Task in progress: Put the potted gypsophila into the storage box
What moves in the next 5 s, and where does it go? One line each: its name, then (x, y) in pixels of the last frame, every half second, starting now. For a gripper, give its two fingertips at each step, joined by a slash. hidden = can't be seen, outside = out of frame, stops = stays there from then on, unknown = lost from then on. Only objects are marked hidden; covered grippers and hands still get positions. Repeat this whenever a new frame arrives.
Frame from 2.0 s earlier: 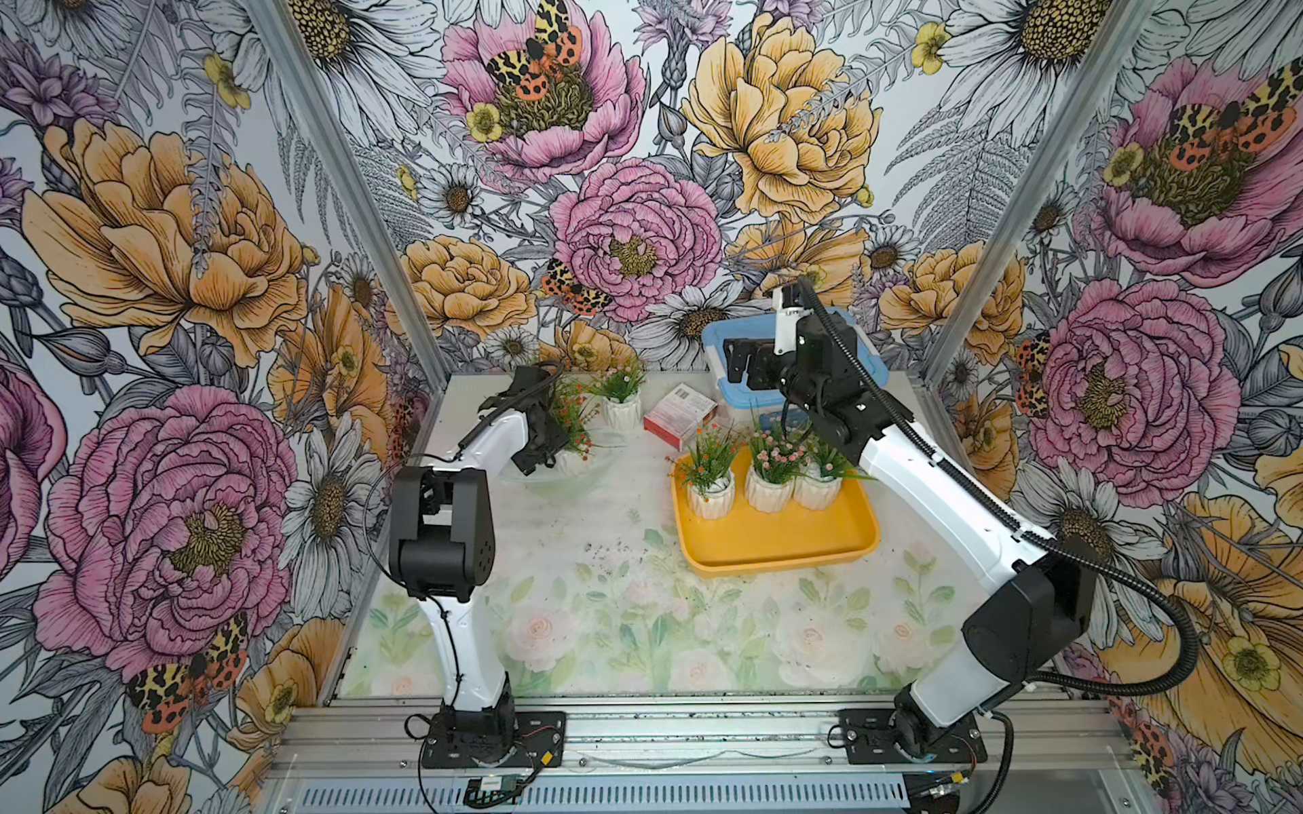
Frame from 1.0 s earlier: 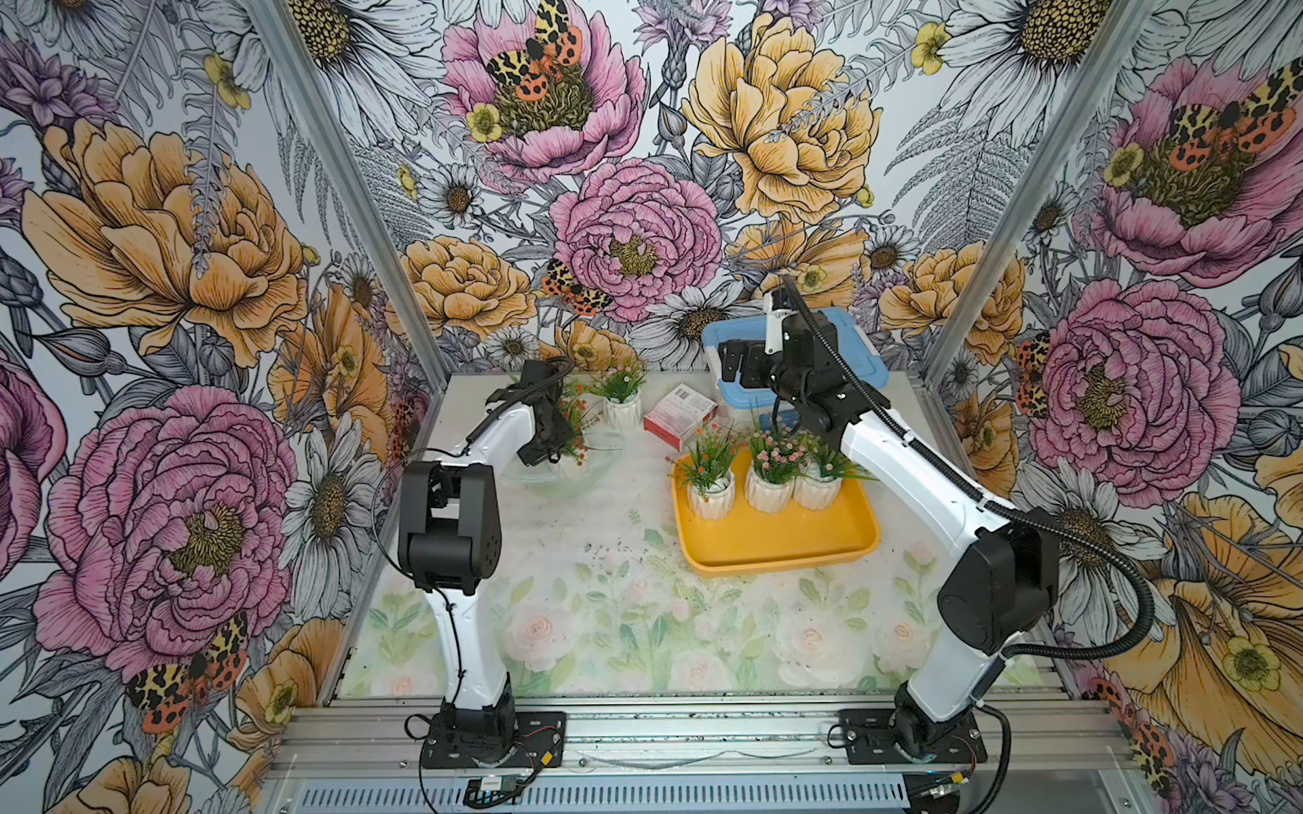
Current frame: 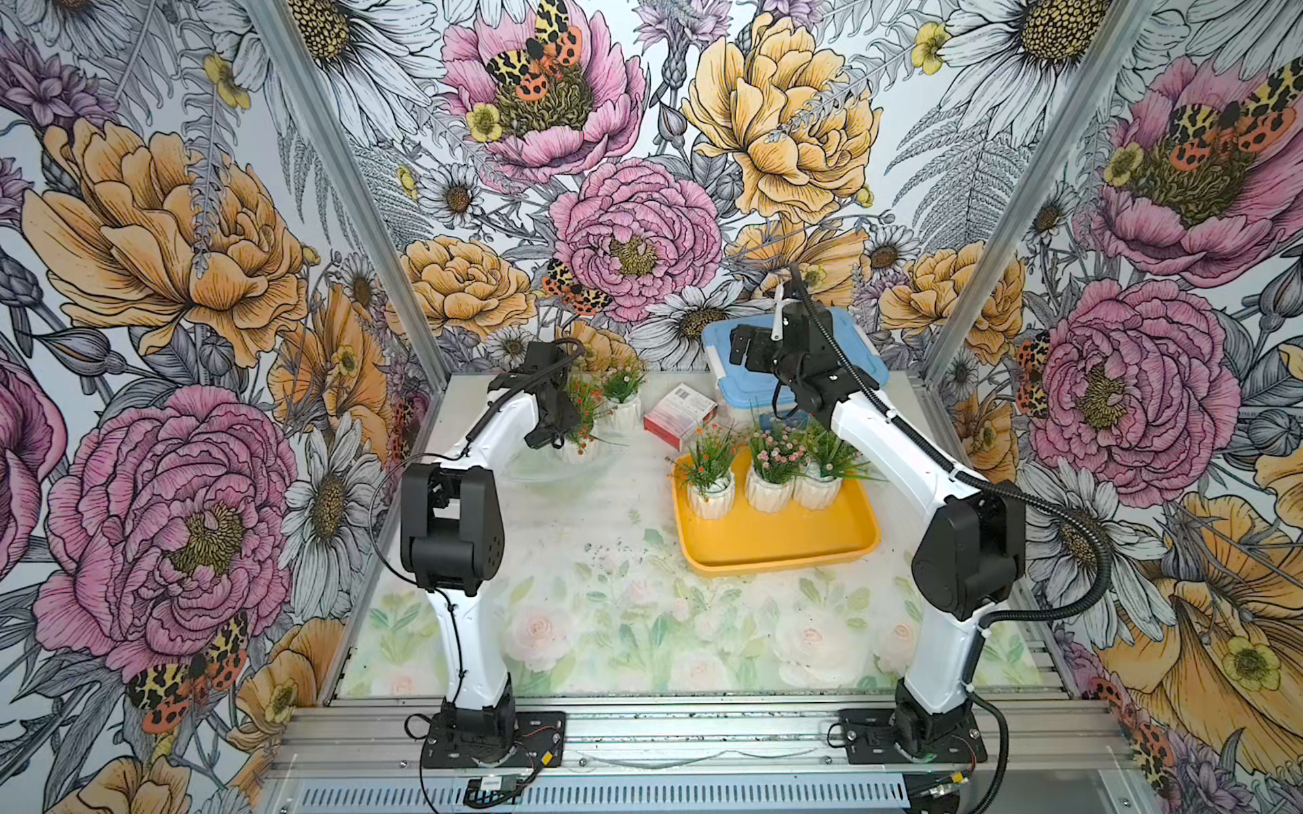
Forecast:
potted plant with red flowers: (576, 411) (640, 391) (721, 393) (829, 465) (837, 503) stops
left gripper: (566, 419)/(582, 435) (624, 401)/(639, 420) (699, 402)/(711, 423) (811, 468)/(812, 493) (829, 503)/(825, 528) (834, 505)/(827, 532) (798, 487)/(796, 513) (702, 439)/(713, 459) (622, 401)/(644, 414) (606, 399)/(626, 411) (606, 397)/(627, 409)
right gripper: (731, 332)/(731, 364) (792, 362)/(789, 398) (863, 399)/(854, 440) (934, 454)/(918, 501) (957, 496)/(941, 547) (960, 505)/(943, 555) (940, 489)/(925, 536) (887, 434)/(877, 477) (832, 384)/(827, 422) (770, 348)/(769, 383) (755, 339)/(754, 372)

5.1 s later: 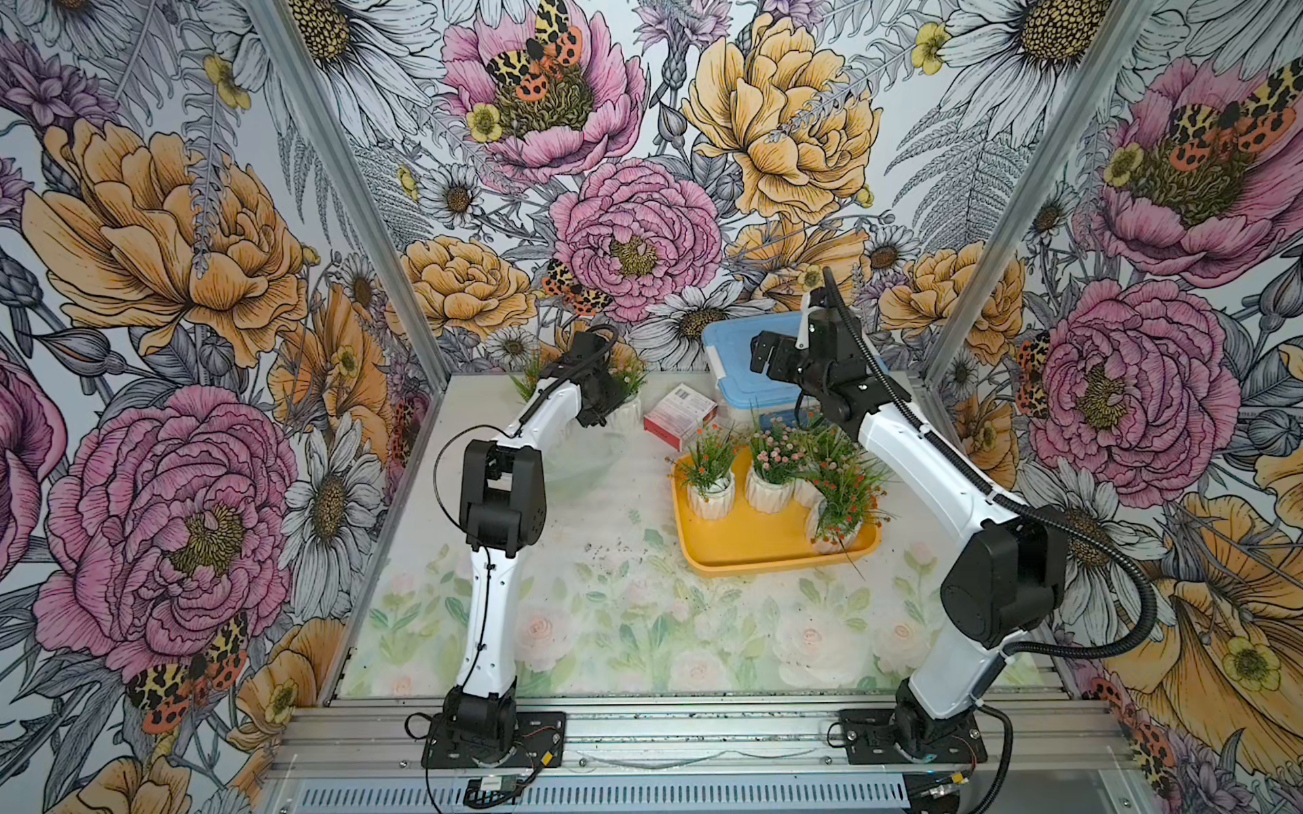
potted plant with pink flowers: (621, 397) (621, 397) (623, 403) (623, 404) (627, 406) (646, 412) (688, 444) (738, 486) (778, 504) (786, 518) (786, 521)
left gripper: (607, 397)/(627, 409) (609, 397)/(627, 407) (611, 401)/(625, 411) (611, 402)/(625, 413) (614, 405)/(629, 416) (633, 413)/(646, 426) (674, 448)/(684, 462) (725, 490)/(732, 505) (768, 510)/(772, 524) (777, 519)/(780, 537) (763, 502)/(763, 528)
right gripper: (753, 338)/(751, 370) (749, 332)/(745, 364) (755, 330)/(753, 362) (767, 340)/(765, 372) (797, 361)/(794, 396) (833, 391)/(829, 431) (859, 430)/(857, 476) (877, 465)/(880, 516) (884, 484)/(888, 536) (884, 482)/(888, 534) (867, 466)/(868, 514)

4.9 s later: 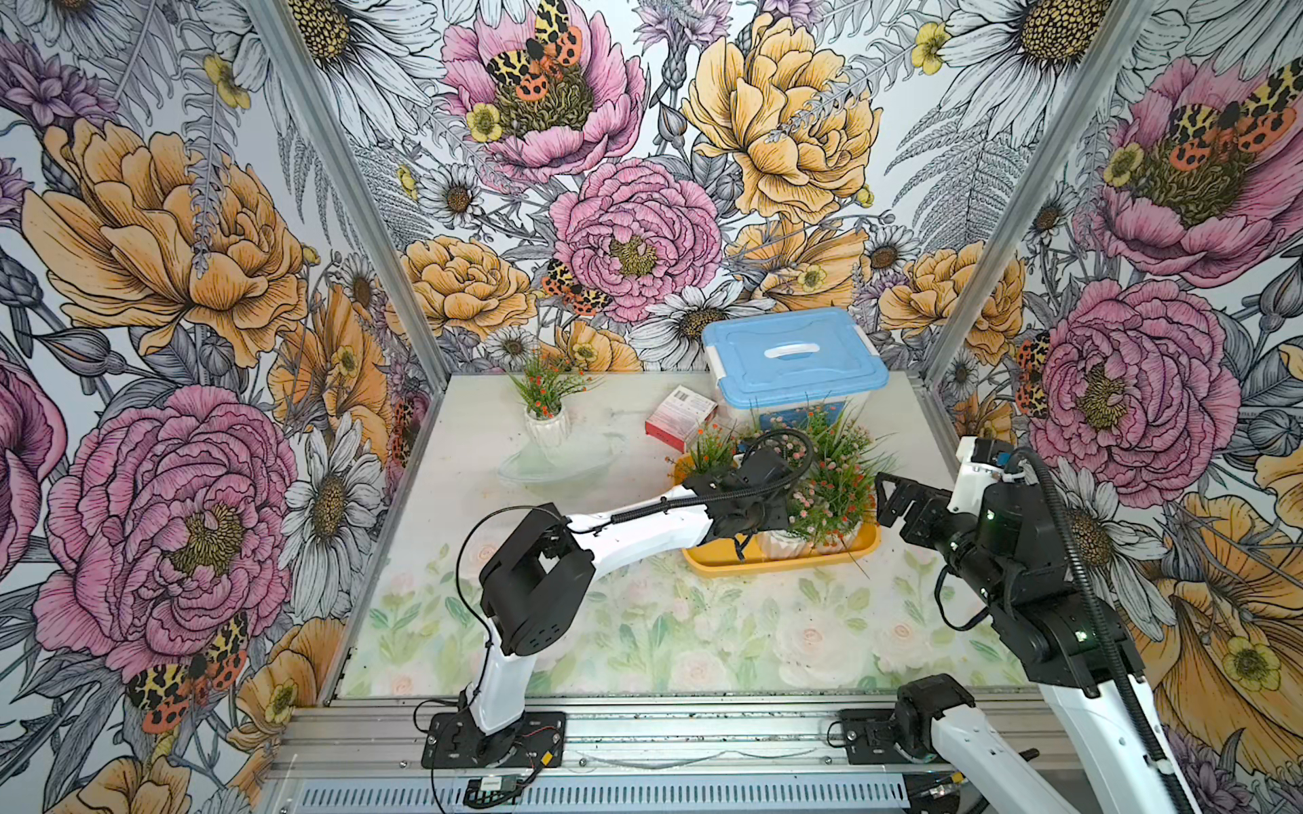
potted plant with red flowers: (544, 397) (544, 397) (544, 397) (544, 397) (545, 398) (546, 399) (547, 399) (551, 397) (560, 395) (585, 392) (633, 401)
left gripper: (782, 509)/(780, 535) (690, 475)/(697, 498) (599, 442)/(614, 461) (525, 414)/(548, 430) (526, 410)/(549, 425) (527, 406)/(550, 420) (531, 407)/(548, 419) (535, 407)/(549, 419) (544, 406)/(558, 418) (568, 401)/(582, 414) (613, 409)/(626, 424)
right gripper: (880, 474)/(880, 523) (816, 432)/(822, 477) (752, 390)/(765, 431) (696, 357)/(715, 395) (674, 359)/(696, 396) (652, 362)/(678, 397) (649, 361)/(676, 395) (654, 359)/(678, 393) (657, 361)/(679, 397) (691, 377)/(709, 417) (760, 404)/(768, 448)

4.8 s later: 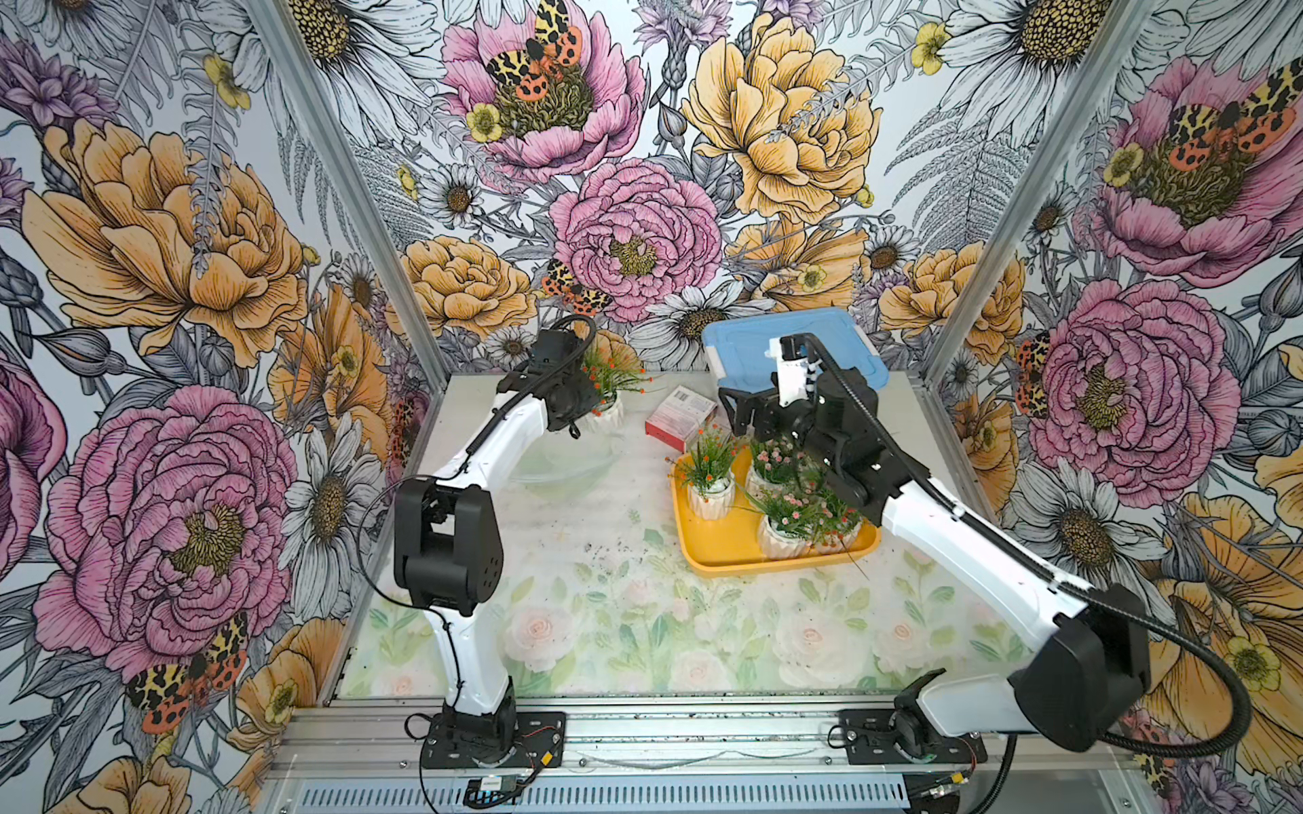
potted plant with red flowers: (839, 507) (839, 507) (839, 507) (839, 507) (839, 507) (839, 507) (839, 507) (839, 507) (839, 507) (830, 508) (803, 508)
potted plant with pink flowers: (786, 521) (786, 521) (786, 521) (786, 521) (786, 521) (786, 521) (786, 521) (786, 521) (786, 521) (777, 521) (750, 521)
potted plant with red flowers: (605, 389) (666, 415) (712, 455) (745, 498) (732, 521) (726, 525) (725, 525) (725, 525) (725, 525) (717, 523) (690, 521)
yellow tray: (774, 509) (774, 509) (774, 509) (774, 509) (774, 509) (774, 509) (774, 509) (774, 509) (774, 509) (766, 509) (740, 508)
potted plant with orange flowers: (708, 476) (708, 476) hidden hidden (708, 476) (708, 476) (708, 476) (708, 476) (708, 476) (701, 474) (677, 472)
potted plant with pink flowers: (772, 470) (772, 470) (772, 470) (772, 470) (772, 470) (772, 470) (772, 470) (772, 470) (772, 470) (766, 467) (741, 464)
potted green grassy plant: (822, 466) (822, 466) (822, 466) (822, 466) (822, 466) (822, 466) (822, 466) (822, 466) (822, 466) (816, 463) (792, 458)
left gripper: (586, 397)/(601, 411) (644, 423)/(656, 440) (691, 464)/(701, 480) (728, 504)/(737, 520) (719, 525)/(726, 543) (711, 512)/(719, 533) (682, 474)/(693, 499) (644, 447)/(657, 476) (634, 434)/(649, 466) (632, 433)/(646, 466) (619, 445)/(632, 476)
right gripper: (721, 391)/(735, 433) (805, 419)/(806, 464) (839, 437)/(834, 482) (860, 449)/(854, 494) (861, 450)/(851, 495) (875, 436)/(860, 479) (901, 423)/(884, 457) (911, 440)/(907, 470) (870, 457)/(885, 502) (852, 453)/(864, 498) (823, 453)/(837, 495)

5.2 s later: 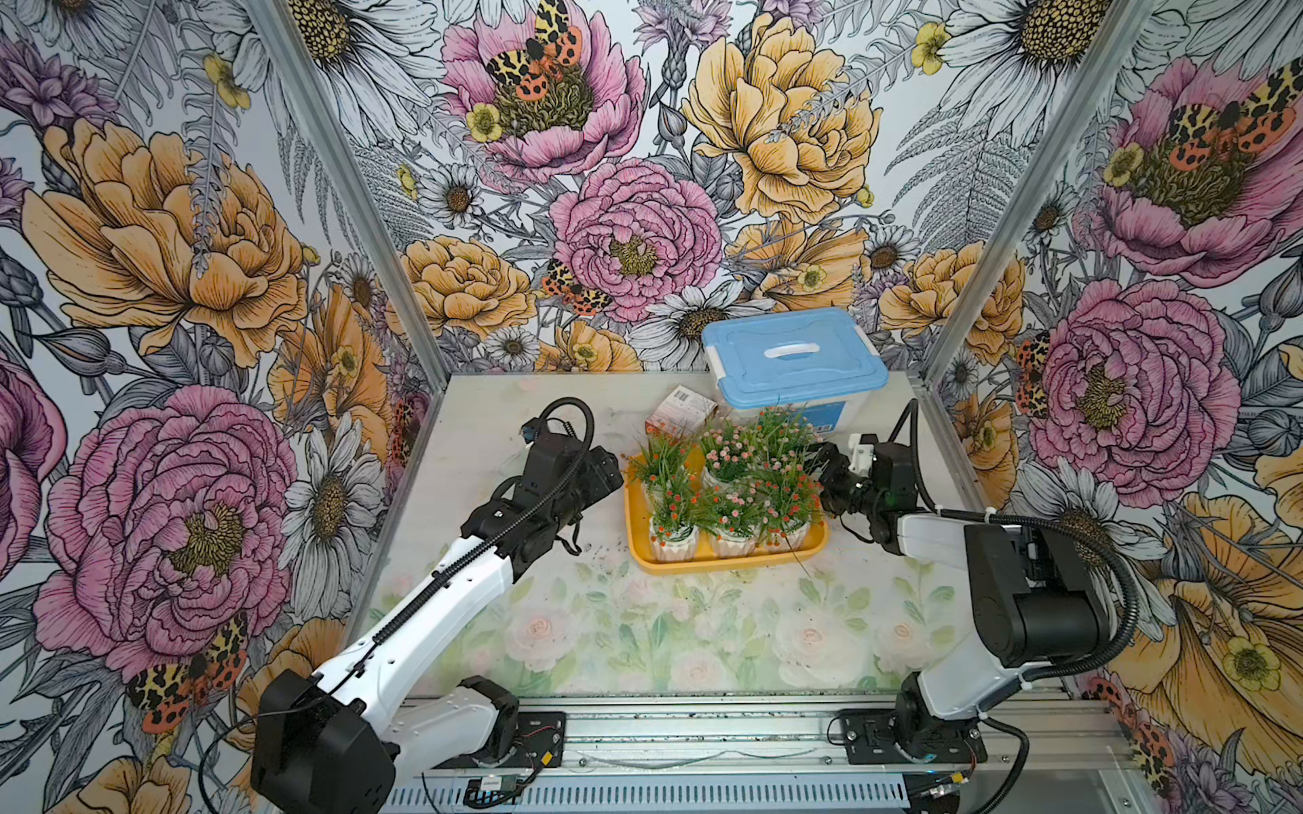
potted plant with red flowers: (788, 507) (751, 511) (741, 514) (739, 525) (745, 559) (743, 569) stops
potted plant with pink flowers: (735, 521) (698, 527) (690, 530) (687, 540) (688, 573) (684, 584) stops
potted plant with red flowers: (674, 521) (637, 531) (629, 534) (625, 545) (625, 579) (621, 590) stops
yellow tray: (725, 507) (688, 515) (678, 518) (676, 527) (680, 557) (674, 567) stops
potted plant with orange flowers: (662, 472) (625, 478) (618, 481) (616, 490) (615, 515) (609, 523) stops
potted plant with pink flowers: (725, 464) (686, 468) (677, 471) (675, 479) (678, 506) stops
potted green grassy plant: (776, 456) (737, 460) (728, 461) (727, 468) (733, 494) stops
left gripper: (609, 454)/(621, 482) (580, 468)/(592, 490) (587, 483)/(597, 502) (595, 502)/(602, 519) (599, 538)/(605, 555) (579, 505)/(595, 531) (535, 462)/(551, 491) (521, 464)/(542, 483) stops
right gripper: (806, 454)/(820, 495) (770, 456)/(784, 492) (754, 459)/(769, 490) (748, 471)/(763, 496) (753, 506)/(767, 526) (759, 501)/(766, 529) (878, 447)/(864, 472) (905, 462)/(888, 485) (900, 488)/(885, 511) (874, 480)/(863, 505) (863, 476)/(852, 502)

